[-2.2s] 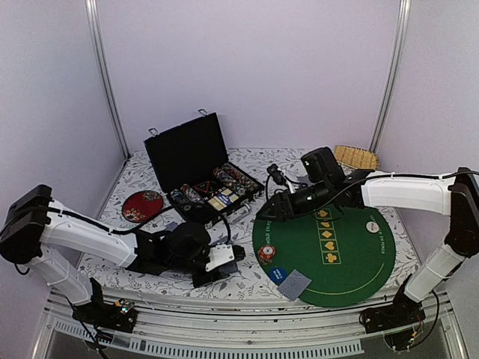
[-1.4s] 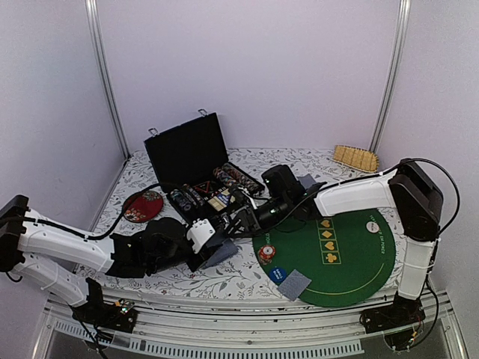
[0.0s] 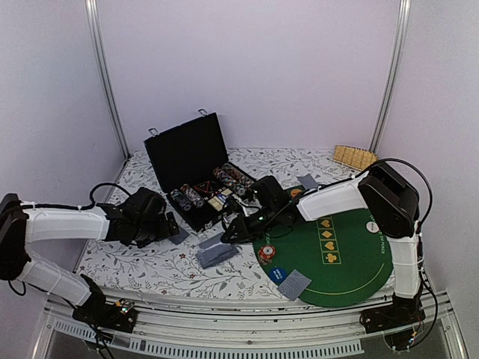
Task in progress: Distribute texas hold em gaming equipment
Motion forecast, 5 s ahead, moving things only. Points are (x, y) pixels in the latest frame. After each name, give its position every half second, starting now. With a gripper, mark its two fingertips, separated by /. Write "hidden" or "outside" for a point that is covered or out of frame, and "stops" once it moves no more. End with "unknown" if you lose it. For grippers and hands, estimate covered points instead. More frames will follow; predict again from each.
blue-backed playing card: (177, 234) (177, 234) (177, 234) (177, 234) (177, 234) (174, 235) (169, 236) hidden hidden (195, 228) (222, 239)
robot's left gripper: (152, 237)/(177, 226) (155, 242)/(179, 228) (156, 243)/(181, 229) (159, 241)/(184, 227) (161, 239)/(186, 227) (150, 247)/(176, 235) (149, 242)/(172, 235) (156, 238)/(172, 235) (156, 241)/(169, 237) (185, 231)/(198, 235) (215, 235)/(224, 247)
robot's right gripper: (222, 240)/(226, 241) (233, 228)/(245, 227) (243, 218)/(256, 213) (246, 224)/(258, 219) (247, 227)/(259, 221) (247, 227)/(258, 221) (246, 227)/(258, 222) (246, 228)/(258, 222) (246, 228)/(257, 222) (248, 213)/(259, 209) (248, 214)/(259, 209)

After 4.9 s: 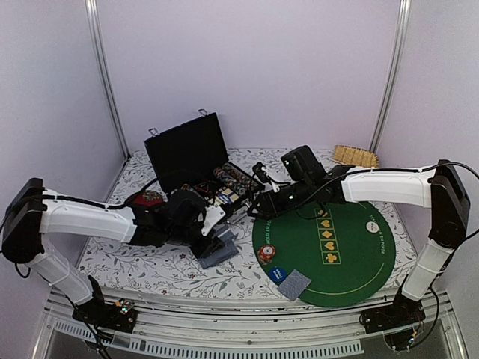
blue-backed card deck: (218, 254) (221, 251) (221, 251) (222, 251) (225, 250) (223, 244) (221, 238) (220, 233) (219, 229) (220, 231) (222, 233)
blue-backed playing card: (222, 236) (222, 248) (222, 248) (224, 249) (226, 248) (224, 241) (222, 236) (221, 231) (220, 228) (222, 229) (223, 231)
robot's left gripper: (214, 233)/(224, 246) (214, 237)/(228, 261) (208, 238)/(221, 265) (208, 243)/(220, 269) (215, 247)/(221, 263) (213, 242)/(219, 256) (209, 230)/(216, 245) (209, 225)/(215, 242) (208, 222)/(215, 240) (212, 218)/(222, 245) (212, 225)/(219, 244)
robot's right gripper: (248, 214)/(259, 209) (251, 219)/(262, 215) (251, 218)/(262, 213) (251, 217)/(262, 213) (251, 217)/(262, 213) (250, 214)/(259, 212) (230, 216)/(239, 217) (218, 222)/(224, 226) (219, 227)/(220, 228) stops

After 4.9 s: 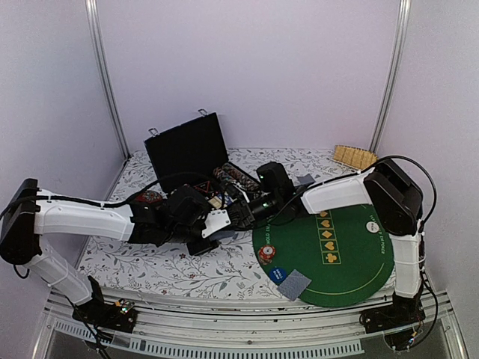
blue-backed playing card: (223, 231) (224, 231) (225, 231) (227, 229) (229, 226) (231, 223) (248, 204) (295, 181) (326, 164) (319, 167) (309, 177)
robot's right gripper: (217, 229)/(219, 230) (222, 228)/(226, 228) (227, 226)/(230, 226) (232, 224)/(232, 224) (239, 214)/(239, 214) (237, 217)/(238, 217) (252, 199)/(253, 199) (310, 168)/(310, 169) (339, 166)/(339, 166) (323, 166)/(323, 166) (314, 178)/(314, 178)

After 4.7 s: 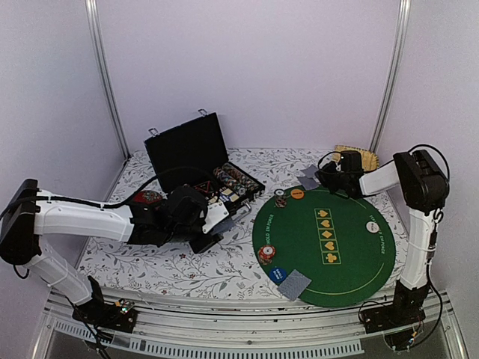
robot's right gripper: (317, 173)/(317, 173) (311, 179)/(313, 185) (319, 167)/(325, 181) (253, 178)/(260, 177) (231, 212)/(234, 212) (224, 216)/(227, 216) (227, 216)/(228, 216) (226, 216)/(229, 215) (216, 219)/(220, 217) (219, 218)/(225, 214) (225, 215)/(231, 211)

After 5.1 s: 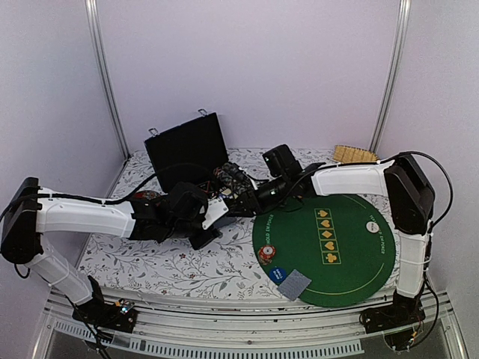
blue-backed playing card: (224, 219) (226, 218) (228, 217) (229, 216) (230, 215) (229, 216) (229, 216) (235, 211) (245, 202) (272, 214) (281, 285)
robot's right gripper: (227, 213)/(233, 209) (229, 212)/(234, 208) (232, 210)/(235, 207) (236, 207)/(237, 207) (237, 207)/(241, 203) (233, 207)/(236, 203) (235, 210)/(235, 210) (244, 201)/(244, 201) (251, 198)/(252, 198) (283, 208)/(283, 208) (288, 276)/(288, 276)

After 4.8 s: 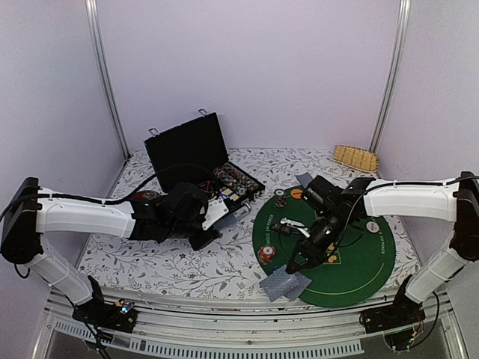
blue-backed playing card: (278, 283) (285, 290) (284, 286) (284, 287) stops
blue-backed playing card: (225, 218) (225, 218) (225, 218) (224, 218) (223, 218) (223, 218) (223, 217) (224, 216) (227, 216) (230, 215) (236, 209)
robot's right gripper: (288, 271)/(288, 271) (292, 278)/(292, 278) (292, 274)/(292, 274) (292, 276)/(296, 273) (287, 263)/(297, 254) (239, 194)/(250, 189) (225, 209)/(231, 205) (221, 213)/(227, 210) (230, 211)/(236, 206) stops

